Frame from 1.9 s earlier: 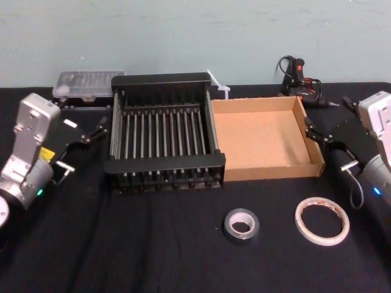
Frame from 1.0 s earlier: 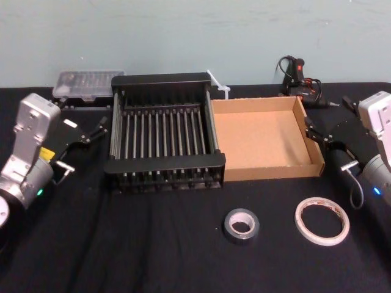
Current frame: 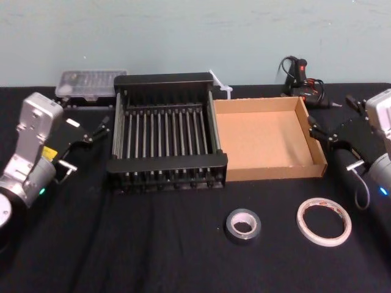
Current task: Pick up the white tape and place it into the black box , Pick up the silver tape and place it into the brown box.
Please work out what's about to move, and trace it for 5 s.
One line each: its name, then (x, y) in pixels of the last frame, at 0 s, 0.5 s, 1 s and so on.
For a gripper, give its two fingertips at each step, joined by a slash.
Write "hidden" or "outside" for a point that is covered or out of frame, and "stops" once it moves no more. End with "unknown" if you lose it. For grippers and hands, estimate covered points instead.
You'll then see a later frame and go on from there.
robot's right gripper: (314, 118)/(349, 100) (327, 124)/(364, 107) (345, 137)/(383, 119) (345, 169)/(380, 151) (335, 195)/(367, 178) (326, 207)/(356, 192) (325, 212)/(355, 197) (324, 215)/(353, 199) stops

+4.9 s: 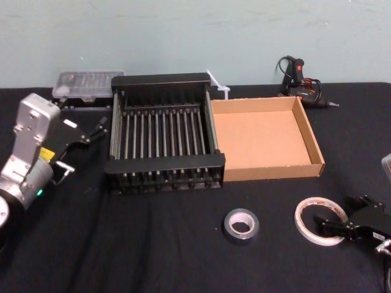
white tape roll: (322, 222) (322, 222) (321, 223) (321, 223) (322, 222) (324, 217) (322, 203) (316, 182) (302, 160) (274, 141) (243, 132)
robot's right gripper: (323, 218)/(352, 201) (323, 218)/(352, 201) (327, 214)/(346, 204) (335, 211)/(341, 208) (337, 211)/(340, 209) (337, 207)/(341, 205) (342, 189)/(346, 188) (338, 169)/(341, 168) (318, 148)/(321, 146) (285, 124)/(289, 121) (255, 115)/(258, 112)

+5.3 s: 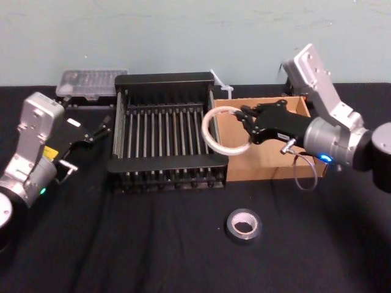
white tape roll: (227, 131) (209, 125) (195, 120) (189, 118) (188, 130) (187, 148) stops
robot's right gripper: (240, 113)/(243, 111) (221, 109)/(224, 106) (207, 103)/(210, 101) (205, 102)/(208, 99) (202, 103)/(209, 98) (195, 108)/(214, 93) (194, 111)/(219, 89) (213, 110)/(240, 89) (243, 148)/(268, 123) (251, 197)/(274, 171) (248, 217)/(269, 190)

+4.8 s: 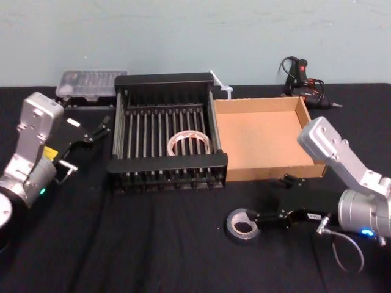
silver tape roll: (244, 226) (244, 226) (244, 226) (244, 226) (244, 226) (244, 226) (246, 224) (249, 210) (255, 183) (263, 156) (269, 138)
robot's right gripper: (250, 212)/(271, 185) (245, 221)/(266, 194) (242, 220)/(263, 194) (241, 223)/(261, 197) (241, 223)/(262, 198) (243, 219)/(259, 200) (249, 213)/(255, 206) (251, 212)/(255, 207) (259, 185)/(264, 181) (274, 147)/(279, 143) (279, 130)/(284, 127)

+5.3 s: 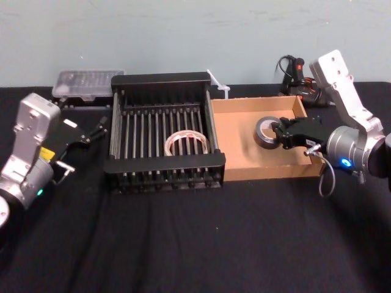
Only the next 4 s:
robot's right gripper: (280, 127)/(285, 124) (278, 128)/(285, 124) (270, 131)/(291, 121) (266, 134)/(296, 119) (269, 126)/(300, 111) (289, 103)/(325, 87) (298, 116)/(335, 102) stops

